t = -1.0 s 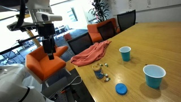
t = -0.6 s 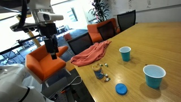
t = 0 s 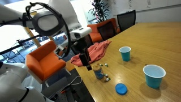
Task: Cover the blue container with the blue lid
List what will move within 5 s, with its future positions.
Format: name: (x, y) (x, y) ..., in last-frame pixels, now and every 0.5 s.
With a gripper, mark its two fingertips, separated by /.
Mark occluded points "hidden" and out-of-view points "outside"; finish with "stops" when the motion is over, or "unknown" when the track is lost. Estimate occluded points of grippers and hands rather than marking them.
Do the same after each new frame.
blue lid: (121, 89) (121, 89) (121, 89) (121, 89) (121, 89) (121, 89) (121, 89) (121, 89) (121, 89) (121, 86) (118, 79)
gripper: (90, 68)/(89, 61) (103, 80)/(101, 70) (108, 83)/(107, 72) (114, 92)/(114, 79) (120, 91)/(119, 79) (121, 93)/(120, 82) (120, 95)/(120, 84) (120, 96)/(120, 84) (120, 94)/(121, 82) (121, 93)/(121, 83) (121, 81)/(119, 72)

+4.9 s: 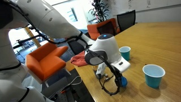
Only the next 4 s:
blue lid: (121, 82) (111, 72) (100, 63) (93, 58) (94, 60) (95, 63) (96, 63) (96, 65) (96, 65)
gripper: (121, 86)/(121, 77) (110, 64)/(107, 57) (98, 59)/(94, 53) (95, 60)/(91, 54) (95, 63)/(91, 58) (97, 66)/(93, 61) (99, 65)/(94, 61) (98, 67)/(94, 63) (98, 68)/(93, 63)

